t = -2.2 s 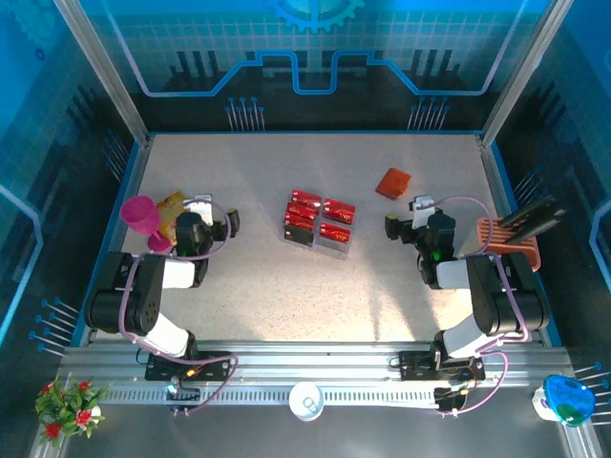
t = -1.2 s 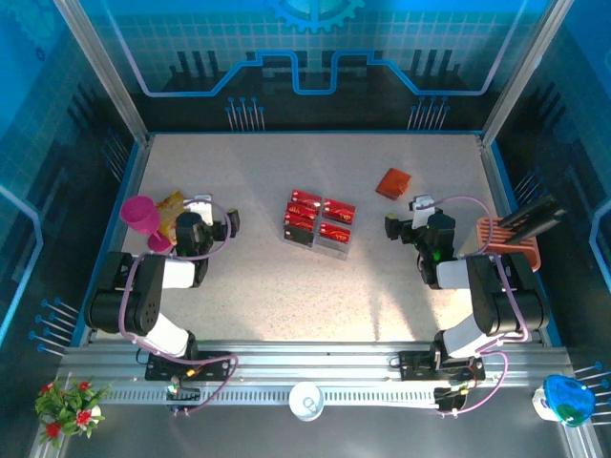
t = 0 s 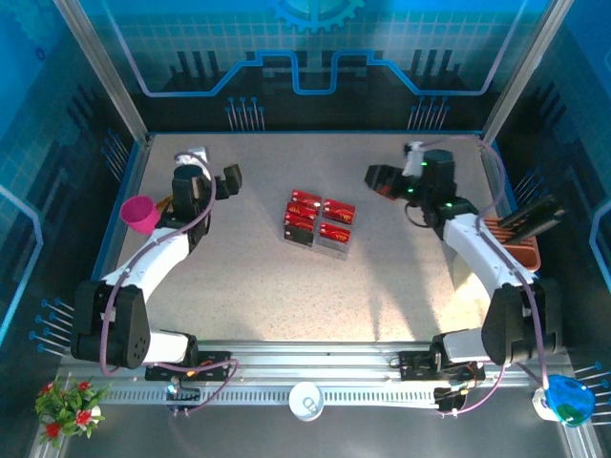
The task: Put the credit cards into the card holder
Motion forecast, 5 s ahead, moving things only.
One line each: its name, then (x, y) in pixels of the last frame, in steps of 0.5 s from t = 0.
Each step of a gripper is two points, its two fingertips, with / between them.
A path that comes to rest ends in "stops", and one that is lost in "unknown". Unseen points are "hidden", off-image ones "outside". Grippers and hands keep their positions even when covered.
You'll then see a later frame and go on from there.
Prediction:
clear stand with credit cards: (319, 222) (319, 222) (319, 213) (320, 203) (320, 196) stops
robot's left gripper: (198, 172)/(231, 167) (199, 167)/(232, 158) (197, 171)/(230, 161) (197, 171)/(230, 161) (198, 172)/(230, 161) (210, 181)/(239, 167) (250, 196)/(278, 183) (256, 195)/(284, 182) stops
robot's right gripper: (368, 172)/(389, 177) (305, 266)/(320, 258) (294, 269)/(307, 261) (302, 246)/(315, 240) (303, 232)/(316, 227) (337, 186)/(352, 190) (371, 187)/(385, 196) (386, 189)/(399, 199) (388, 197)/(399, 206) (390, 191)/(400, 199) (393, 190)/(401, 198)

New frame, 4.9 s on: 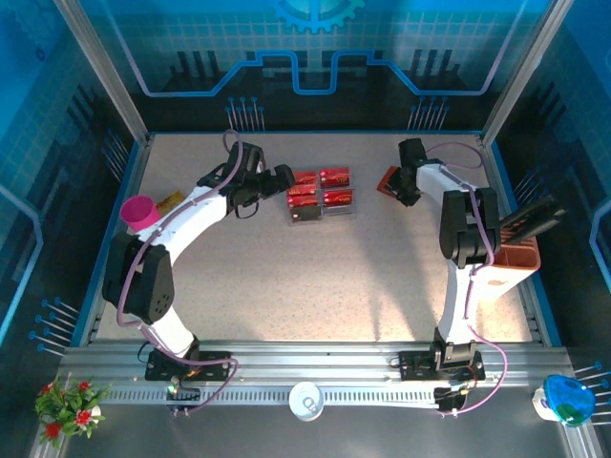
orange leather card holder: (393, 182) (389, 180) (389, 179) (360, 160) (312, 159) (295, 162) (294, 161) (293, 158) (295, 167) (297, 169) (298, 171)
robot's left gripper: (260, 192)/(288, 180) (262, 193)/(291, 180) (263, 190)/(292, 178) (271, 175)/(294, 156) (276, 163)/(287, 138) (285, 163)/(291, 144) (288, 158)/(290, 147) (291, 151)/(292, 148) (293, 157)/(294, 156) (295, 162)/(296, 160) (295, 163)/(296, 161)
robot's right gripper: (392, 191)/(401, 199) (395, 190)/(395, 190) (393, 184)/(394, 184) (370, 163)/(371, 163) (318, 165)/(318, 165) (307, 164)/(307, 165) (307, 164)/(307, 164) (307, 166)/(308, 168) (318, 166)/(327, 170) (301, 171)/(316, 170) (300, 171)/(314, 168)

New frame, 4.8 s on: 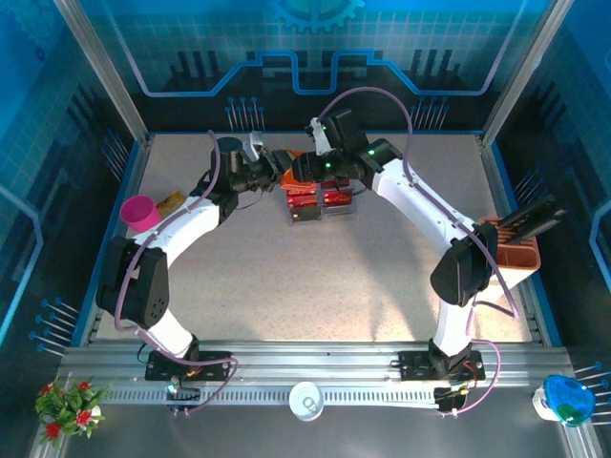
orange leather card holder: (298, 170) (299, 174) (302, 167) (305, 174) (308, 177) (310, 176) (312, 172) (316, 168) (318, 166) (319, 167) (318, 180)
robot's left gripper: (295, 162)/(296, 160) (296, 165)/(297, 163) (302, 161)/(302, 159) (307, 165)/(308, 163) (309, 169)/(310, 167) (311, 168)/(312, 167) (312, 161)/(313, 159) (317, 158)/(317, 156) (316, 156)/(316, 154) (314, 169)/(320, 153) (301, 180)/(313, 160)
robot's right gripper: (296, 172)/(312, 170) (305, 172)/(315, 170) (351, 183)/(360, 182) (360, 182)/(374, 185) (329, 169)/(342, 173) (332, 170)/(339, 174) (337, 169)/(341, 173) (332, 163)/(334, 167) (328, 160)/(328, 164) (327, 160)/(327, 160) (338, 171)/(338, 171)

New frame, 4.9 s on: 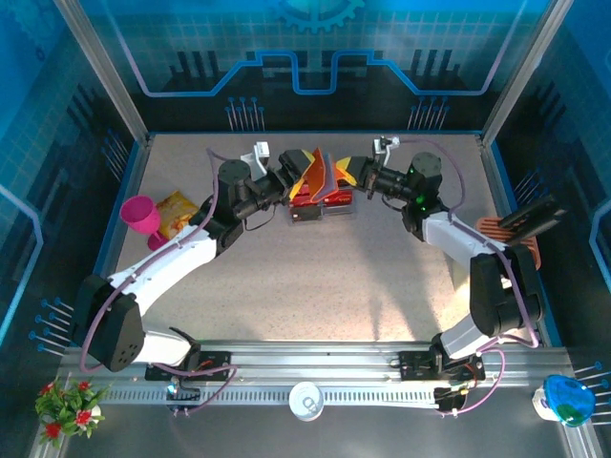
orange leather card holder: (317, 176) (324, 195) (327, 219) (323, 239) (317, 254) (314, 258) (311, 260) (312, 260) stops
robot's left gripper: (302, 178)/(313, 158) (298, 182)/(317, 165) (291, 222)/(320, 213) (282, 241)/(314, 237) (273, 250)/(305, 249) (266, 256)/(299, 256) (261, 259)/(293, 261) (261, 255)/(293, 259) (264, 250)/(297, 254) (261, 258)/(293, 261) (266, 251)/(300, 250)
robot's right gripper: (338, 166)/(337, 166) (339, 187)/(339, 188) (341, 208)/(341, 208) (339, 227)/(339, 227) (332, 242)/(332, 242) (335, 248)/(335, 248) (338, 243)/(341, 249) (343, 237)/(347, 239) (317, 247)/(318, 247) (330, 264)/(331, 265) (331, 267)/(332, 267)

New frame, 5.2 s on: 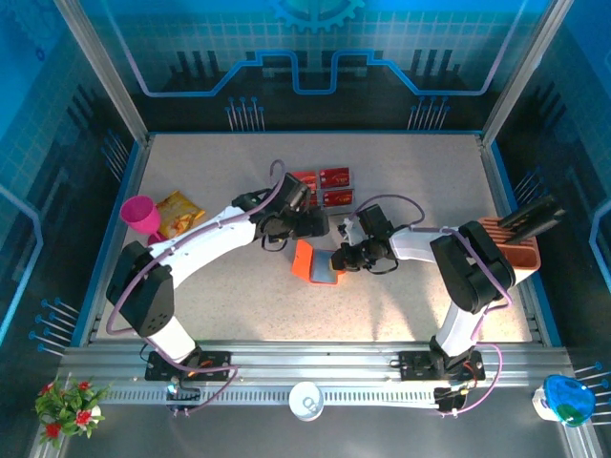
robot's left gripper: (289, 233)/(322, 228) (322, 238)/(347, 222) (299, 264)/(324, 246) (295, 266)/(324, 257) (294, 265)/(324, 262) (296, 258)/(327, 257) (292, 261)/(322, 265) (290, 265)/(320, 269) (289, 265)/(315, 269) (290, 265)/(309, 269) (290, 265)/(308, 269)
robot's right gripper: (331, 267)/(332, 267) (330, 266)/(331, 266) (331, 268)/(331, 268) (332, 266)/(332, 266) (331, 257)/(331, 257) (326, 253)/(327, 253) (329, 260)/(329, 260) (329, 260)/(329, 260) (320, 258)/(321, 258) (318, 253)/(323, 254) (316, 251)/(325, 253)

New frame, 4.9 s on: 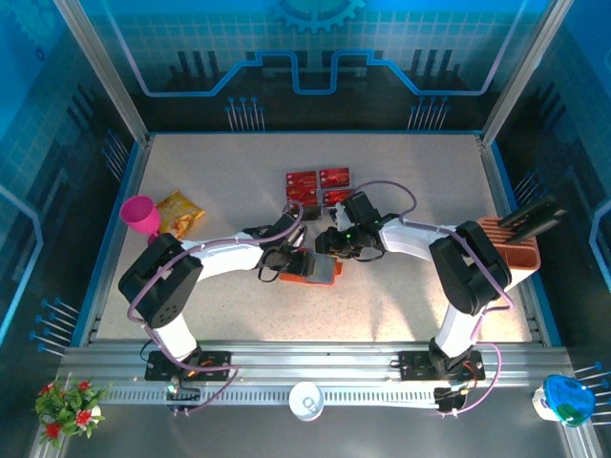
robot's left gripper: (290, 265)/(308, 269) (290, 266)/(308, 269) (290, 265)/(307, 269) (290, 265)/(307, 269) (284, 262)/(308, 266) (268, 244)/(297, 243) (259, 251)/(289, 248) (262, 248)/(292, 245) (286, 239)/(312, 242) (291, 253)/(313, 257) (286, 263)/(310, 267)
robot's right gripper: (316, 251)/(325, 253) (316, 254)/(326, 256) (314, 253)/(327, 257) (315, 253)/(328, 257) (304, 244)/(314, 248) (292, 234)/(303, 239) (282, 244)/(293, 248) (289, 236)/(299, 239) (323, 256)/(328, 258) (325, 255)/(328, 256) (324, 260)/(326, 261)

